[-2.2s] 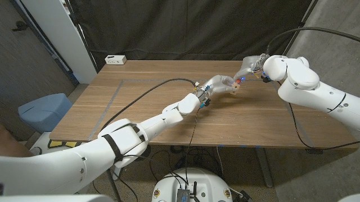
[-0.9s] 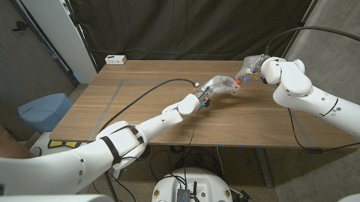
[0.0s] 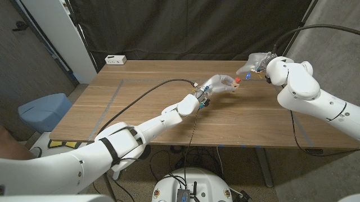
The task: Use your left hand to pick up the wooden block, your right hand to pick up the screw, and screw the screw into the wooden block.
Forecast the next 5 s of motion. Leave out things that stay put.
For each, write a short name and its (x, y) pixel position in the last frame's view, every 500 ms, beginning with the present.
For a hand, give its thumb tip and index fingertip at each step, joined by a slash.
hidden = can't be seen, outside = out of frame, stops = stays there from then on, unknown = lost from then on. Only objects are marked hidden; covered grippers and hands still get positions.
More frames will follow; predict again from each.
wooden block with holes: (235, 85) (234, 83) (232, 80) stops
red screw: (237, 80) (236, 78) (234, 75) stops
left hand: (233, 88)/(234, 82) (232, 86)/(233, 81) (231, 83)/(231, 78) stops
right hand: (237, 74)/(247, 77) (239, 68)/(248, 72) (241, 66)/(248, 70) (244, 63)/(248, 68) (245, 61)/(248, 67) (247, 61)/(247, 67) (249, 62)/(247, 67) (249, 63)/(246, 68) (246, 64)/(242, 68) (245, 65)/(240, 69) (243, 65)/(238, 70)

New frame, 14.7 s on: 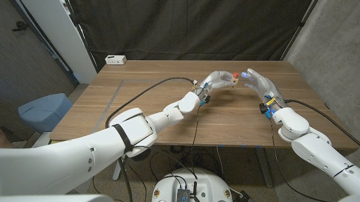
right hand: (248, 70)/(242, 74) (246, 69)/(241, 74) (245, 69)/(239, 74) (244, 69)/(237, 74) (244, 69)/(237, 74) (244, 70)/(237, 75) (244, 70)/(238, 76) (245, 71)/(238, 76) (246, 72)/(238, 78) (245, 72)/(236, 80) (244, 72)/(236, 80)

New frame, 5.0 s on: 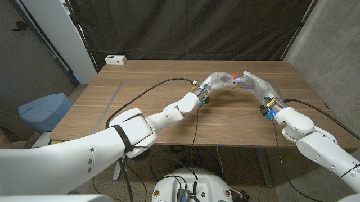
right hand: (244, 72)/(236, 80) (249, 71)/(240, 79) (249, 71)/(242, 77) (248, 71)/(242, 76) (246, 70)/(240, 75) (244, 70)/(238, 74) (244, 70)/(238, 74) (244, 70)/(237, 75) (245, 71)/(239, 76) stops

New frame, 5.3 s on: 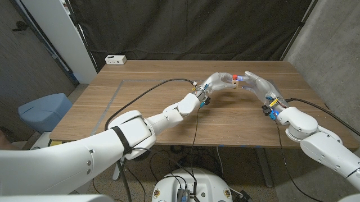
robot's right hand: (239, 76) (239, 77) (240, 78) (246, 77) (247, 75) (245, 73) (242, 73) stops

